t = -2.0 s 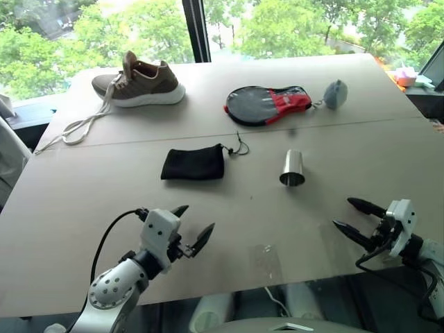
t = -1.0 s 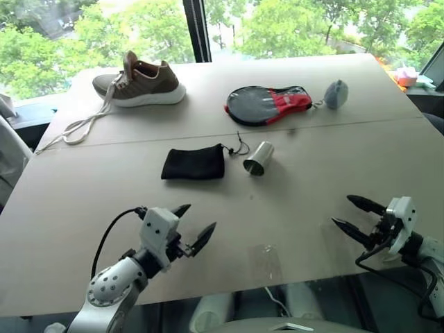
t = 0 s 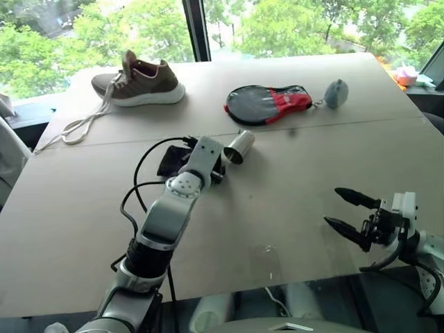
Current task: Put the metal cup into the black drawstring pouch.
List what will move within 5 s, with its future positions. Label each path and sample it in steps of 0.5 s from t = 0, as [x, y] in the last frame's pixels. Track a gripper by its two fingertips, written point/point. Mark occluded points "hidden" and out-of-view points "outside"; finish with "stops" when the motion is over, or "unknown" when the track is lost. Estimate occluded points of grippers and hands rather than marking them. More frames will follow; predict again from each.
metal cup: [239, 147] [239, 147] [236, 148] [232, 148] [234, 145] [250, 121] [228, 151] [235, 131] hidden hidden hidden
black drawstring pouch: [189, 162] [188, 150] [189, 144] [190, 146] [188, 149] [198, 139] [223, 141] [215, 122] [220, 118] [230, 114] [242, 113]
left gripper: [210, 148]/[226, 160] [199, 147]/[208, 153] [189, 144]/[195, 147] [187, 149]/[191, 153] [184, 153]/[188, 156] [189, 139]/[192, 142] [214, 138]/[217, 142] [229, 144]/[231, 147] [241, 142]/[243, 146] [253, 137]/[255, 141] [260, 137]/[262, 141]
right gripper: [323, 217]/[334, 189] [322, 215]/[333, 189] [280, 189]/[296, 164] [223, 160]/[244, 147] [229, 152]/[246, 144] [250, 137]/[263, 123] [234, 172]/[245, 143] [241, 147]/[251, 132] [242, 139]/[252, 125] [248, 138]/[257, 122] [259, 134]/[267, 125]

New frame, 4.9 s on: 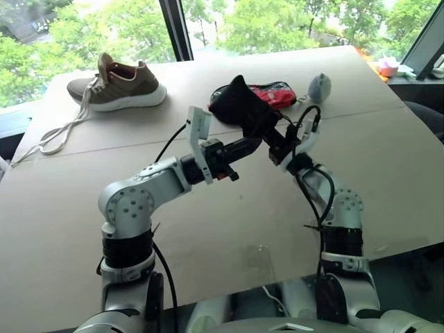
black drawstring pouch: [243, 108] [238, 133] [237, 153] [233, 168] [228, 173] [223, 177] [221, 179] [221, 179] [218, 175] [217, 174] [210, 173]
left gripper: [260, 137]/[262, 141] [258, 137]/[260, 141] [242, 139]/[243, 144] [243, 156]/[244, 161] [234, 169]/[235, 174] [225, 183]/[226, 187] [223, 185]/[224, 190] [220, 186]/[221, 191] [217, 182]/[222, 190] [209, 174]/[223, 189] [186, 166]/[206, 182]
right gripper: [262, 133]/[268, 126] [247, 142]/[260, 123] [253, 170]/[270, 140] [267, 174]/[284, 153] [256, 173]/[274, 154] [244, 171]/[264, 155] [238, 188]/[253, 170] [252, 183]/[258, 177] [270, 169]/[273, 165] [268, 161]/[271, 157] [256, 164]/[258, 159]

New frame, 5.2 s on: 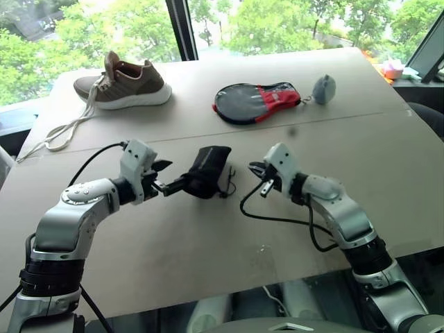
black drawstring pouch: [207, 172] [200, 163] [200, 163] [198, 164] [198, 164] [197, 164] [205, 162] [234, 129] [242, 118] [235, 126] [231, 131]
left gripper: [173, 162]/[194, 177] [160, 149]/[182, 165] [147, 166]/[169, 182] [148, 185]/[163, 206] [143, 183]/[156, 214] [146, 189]/[157, 220] [171, 160]/[185, 189] [209, 107]/[226, 133] [235, 67]/[254, 89] [236, 75]/[249, 89] [238, 78]/[246, 87]
right gripper: [248, 167]/[250, 163] [239, 173]/[244, 160] [219, 189]/[222, 173] [217, 192]/[219, 177] [215, 186]/[217, 178] [213, 181]/[215, 178] [220, 125]/[223, 120] [229, 65]/[232, 59] [230, 35]/[233, 28] [223, 38]/[226, 31] [219, 42]/[222, 34]

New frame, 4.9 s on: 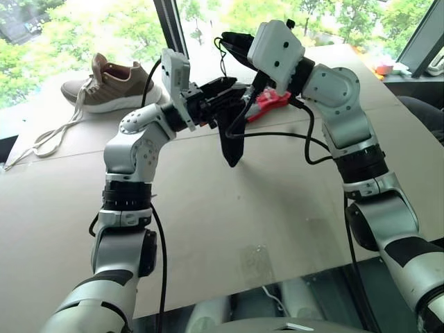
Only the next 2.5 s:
black drawstring pouch: [232, 130] [230, 133] [228, 132] [226, 126] [224, 150] [221, 173]
left gripper: [237, 78]/[246, 88] [239, 77]/[244, 82] [232, 90]/[237, 96] [233, 93]/[238, 98] [233, 113]/[237, 119] [232, 134]/[235, 139]
right gripper: [219, 40]/[222, 33] [220, 47]/[223, 40] [236, 13]/[239, 5] [256, 0]/[260, 0] [266, 21]/[271, 19] [277, 43]/[281, 38]

